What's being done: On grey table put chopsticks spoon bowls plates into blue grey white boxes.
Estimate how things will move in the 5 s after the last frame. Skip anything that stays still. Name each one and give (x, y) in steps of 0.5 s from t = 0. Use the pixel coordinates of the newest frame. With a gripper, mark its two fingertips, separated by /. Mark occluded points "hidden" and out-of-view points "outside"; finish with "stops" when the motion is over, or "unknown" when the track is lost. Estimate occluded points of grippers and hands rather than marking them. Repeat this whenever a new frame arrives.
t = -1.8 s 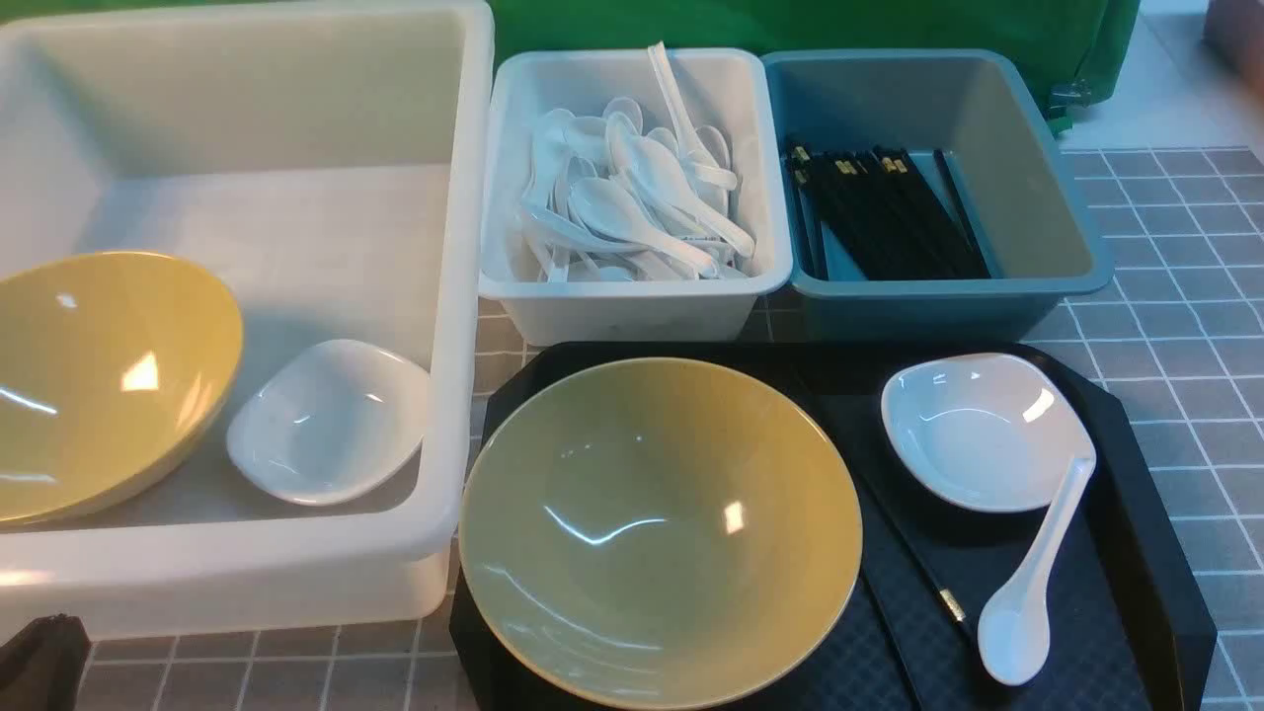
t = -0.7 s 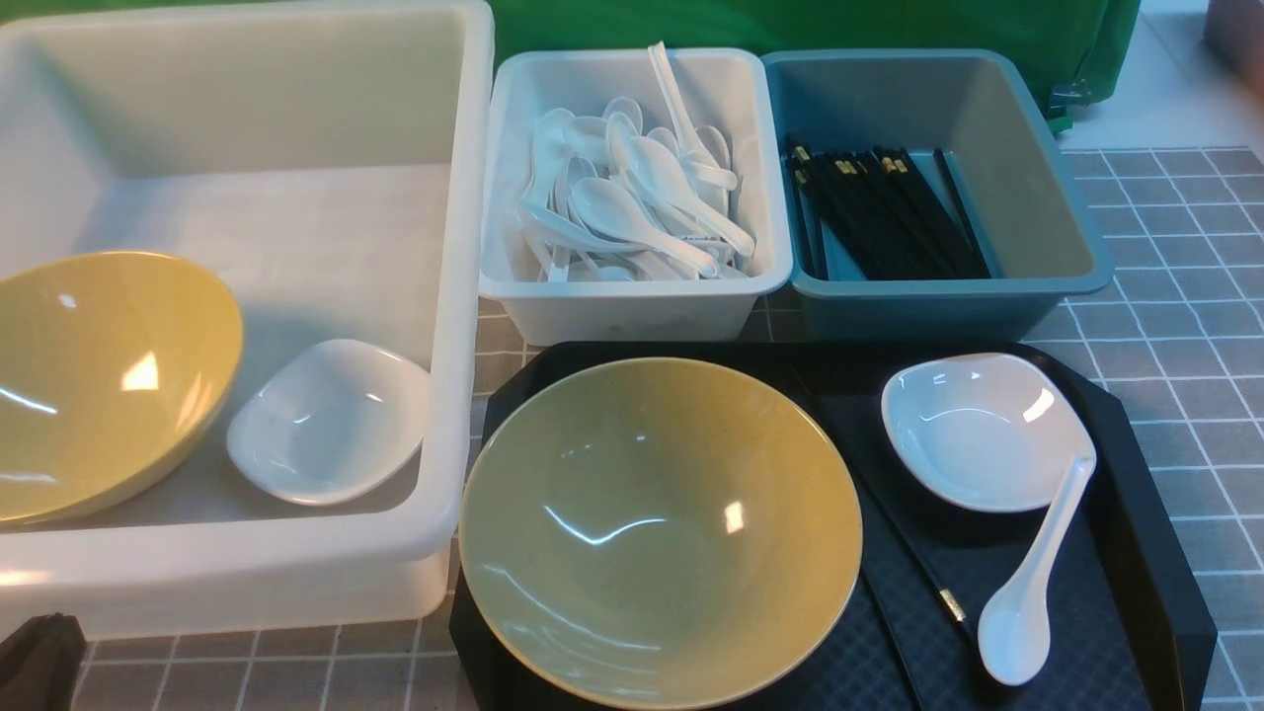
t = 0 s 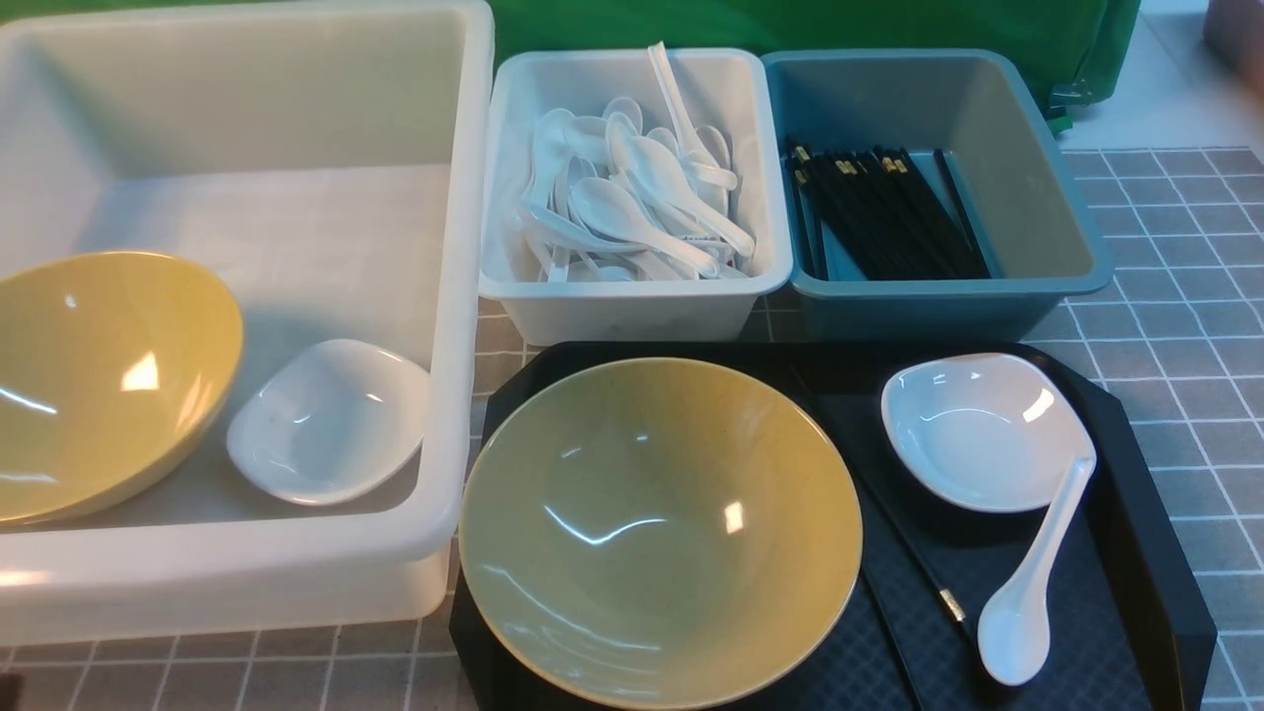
large yellow bowl: (660, 531) (660, 531) (660, 531) (660, 531) (689, 538) (713, 543) (721, 510) (373, 305) (115, 270) (85, 350) (75, 369)
robot's left gripper: outside outside (372, 266)/(376, 267) (710, 486)/(713, 488) (913, 516)/(935, 532) (600, 366)/(662, 411) (645, 453)/(651, 457) (286, 66)/(288, 66) outside outside (117, 342)/(121, 342)
robot's right gripper: outside outside outside outside outside (1238, 480)/(1246, 478) (1237, 479)/(1246, 477) (1237, 480)/(1245, 478) (1214, 488)/(1223, 485) (1141, 548)/(1186, 533) (986, 430)/(1054, 412)

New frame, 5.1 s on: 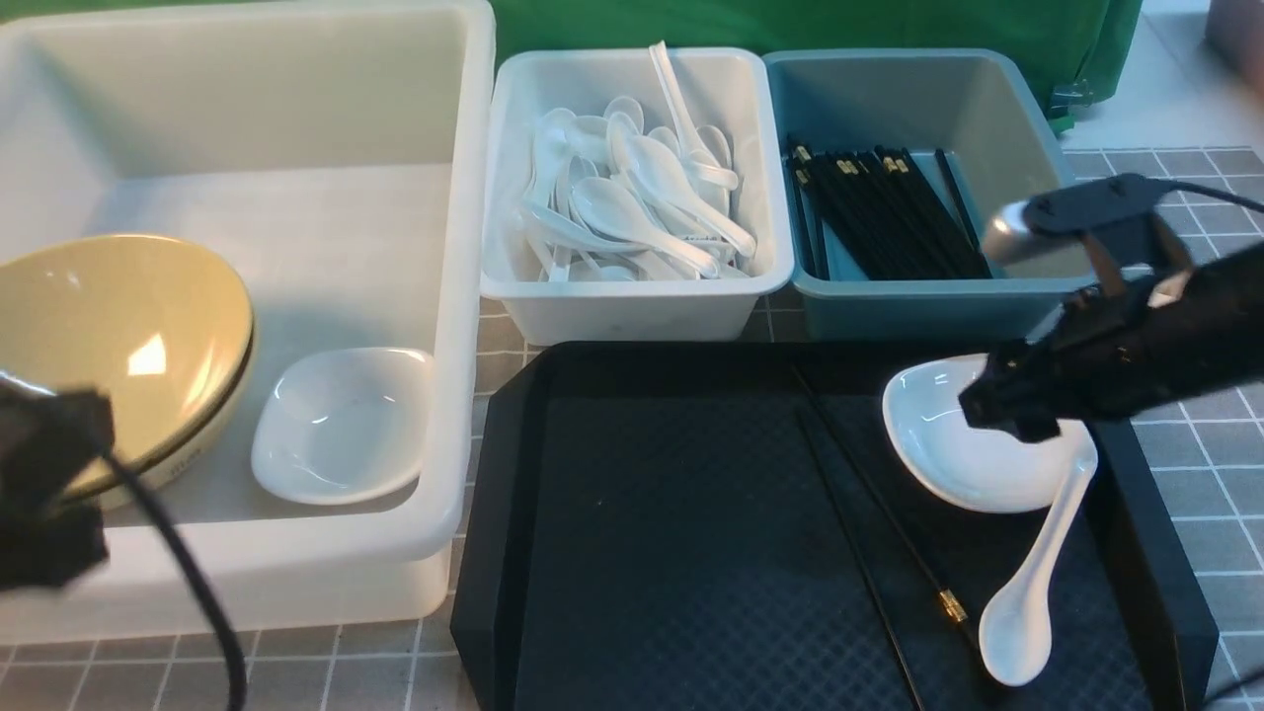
small white dish: (987, 431) (940, 456) (954, 444) (960, 449) (952, 452) (780, 282) (300, 371) (324, 412) (334, 429) stops
white soup spoon: (1029, 585) (1023, 589) (1009, 571) (1009, 571) (1009, 571) (1009, 571) (1009, 571) (1009, 571) (1009, 571) (993, 562) (1010, 485)
robot's left gripper: (103, 405)/(104, 405) (100, 498)/(100, 498) (104, 490)/(104, 490) (92, 478)/(92, 478) (91, 477)/(91, 477) (27, 458)/(27, 458) (19, 457)/(19, 457) (20, 458)/(20, 458) (11, 454)/(11, 454) stops
robot's right gripper: (972, 413)/(1037, 395) (857, 451)/(871, 446) (942, 438)/(1006, 425) (987, 394)/(1000, 390) (971, 450)/(1023, 439) (853, 246)/(861, 243) (354, 301)/(363, 289) (472, 312)/(523, 250) (967, 464)/(1033, 446) (973, 553)/(1039, 544) (990, 524)/(1016, 517)

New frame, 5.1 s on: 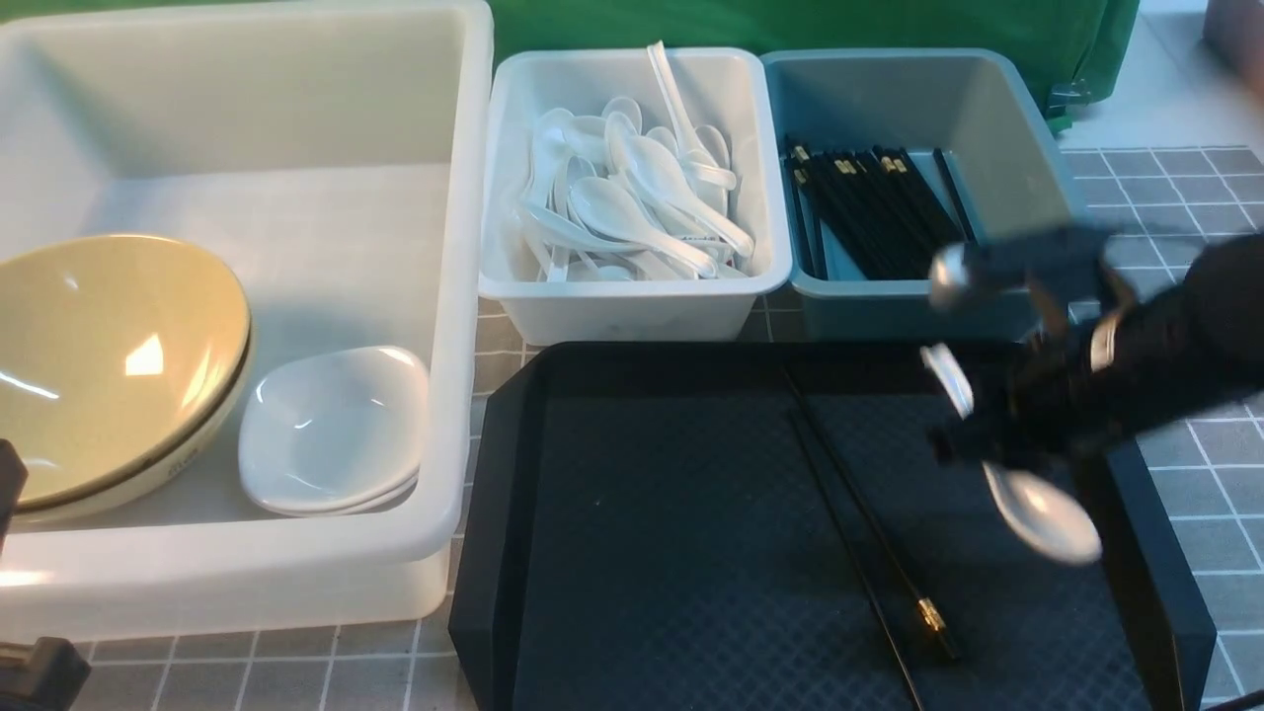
white soup spoon: (1015, 466) (752, 95) (662, 200) (644, 221) stops
black chopstick with gold band: (869, 513) (869, 513) (869, 513) (869, 517) (837, 527) (873, 338) (928, 99) (885, 213) stops
black chopstick with gold band: (863, 571) (863, 571) (863, 571) (868, 572) (856, 566) (888, 366) (932, 119) (879, 154) (893, 223) stops
robot's right gripper: (970, 460)/(996, 453) (701, 28)/(736, 17) (774, 308)/(832, 274) (864, 562)/(924, 525) (795, 550)/(826, 525) (829, 460)/(841, 448) outside outside outside (1236, 645)/(1242, 643) outside

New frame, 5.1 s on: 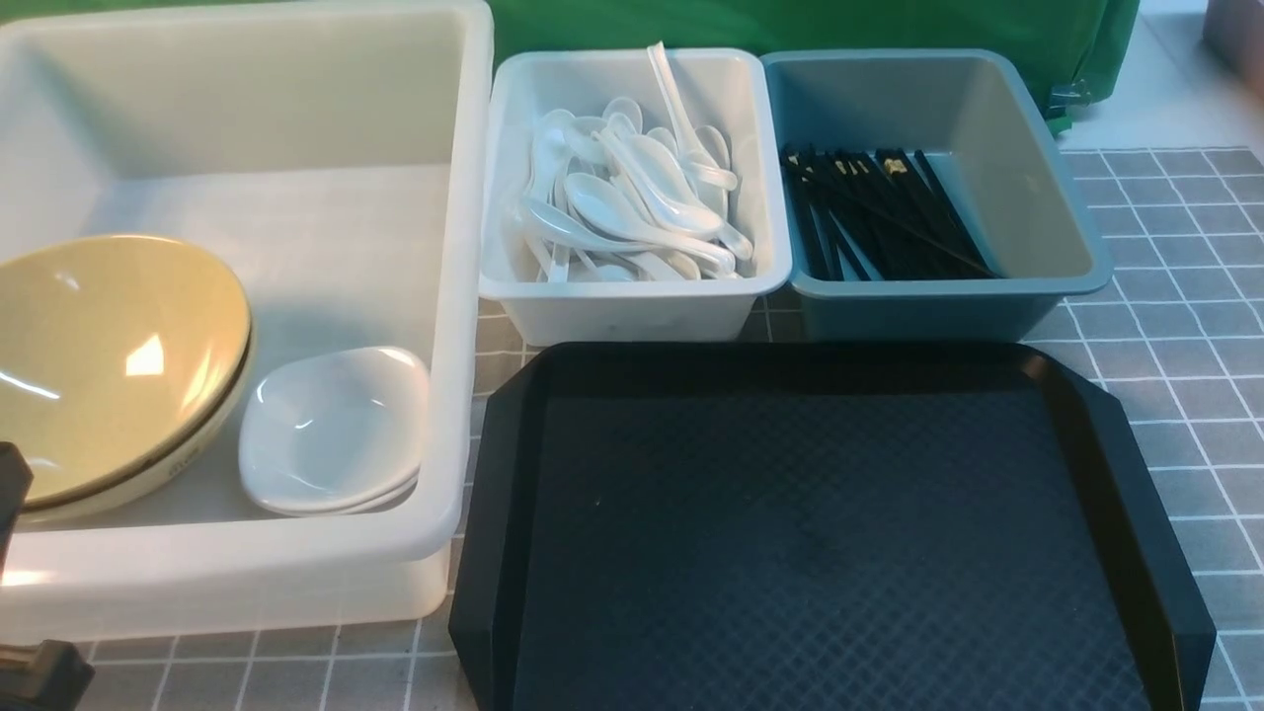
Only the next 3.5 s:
robot's left gripper: (7, 455)/(7, 455) (7, 456)/(7, 456) (16, 520)/(16, 520) (111, 636)/(111, 636) stops

